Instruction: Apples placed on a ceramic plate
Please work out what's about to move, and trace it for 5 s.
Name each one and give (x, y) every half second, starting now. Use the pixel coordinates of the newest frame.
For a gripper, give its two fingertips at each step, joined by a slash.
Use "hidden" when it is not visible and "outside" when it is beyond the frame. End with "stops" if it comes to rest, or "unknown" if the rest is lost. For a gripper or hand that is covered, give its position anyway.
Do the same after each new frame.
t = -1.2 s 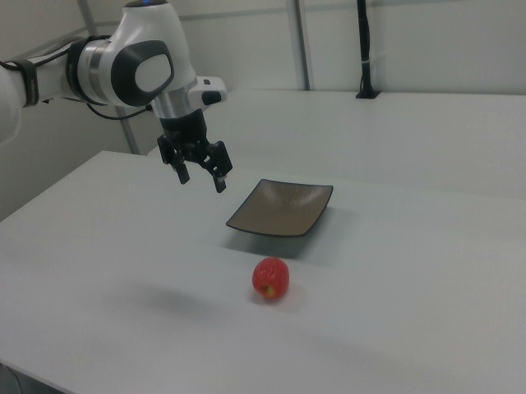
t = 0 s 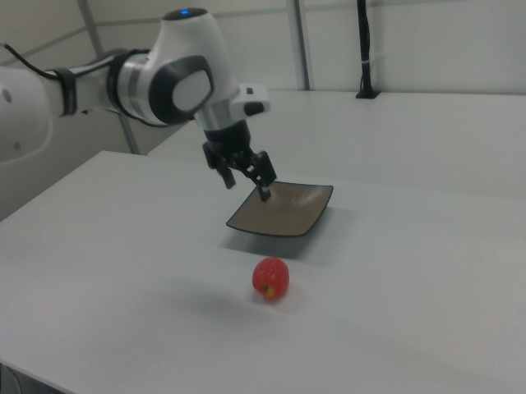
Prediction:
red apple: (270, 278) (270, 278) (270, 278) (271, 279) (272, 279) (273, 279) (275, 249) (277, 215) (280, 198) (282, 201) (285, 203)
gripper: (266, 198)/(234, 187) (290, 231)/(254, 225) (299, 256)/(262, 252) (296, 265)/(259, 261) (290, 270)/(253, 266) (285, 278)/(259, 275) (283, 263)/(256, 261) (287, 216)/(261, 216) (289, 200)/(265, 200) (283, 207)/(260, 207) (288, 207)/(255, 206)

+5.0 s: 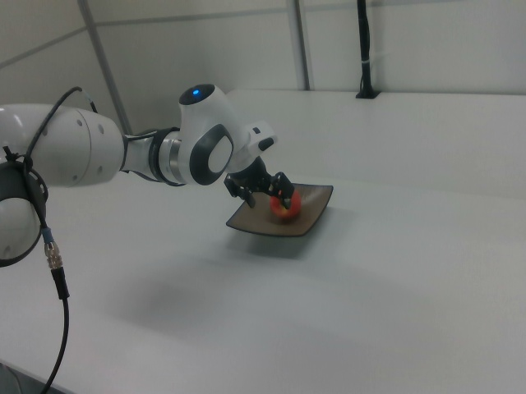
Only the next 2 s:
gripper: (288, 206)/(255, 205) (281, 208)/(248, 207) (251, 216)/(216, 213) (230, 178)/(194, 172) (231, 188)/(196, 181)

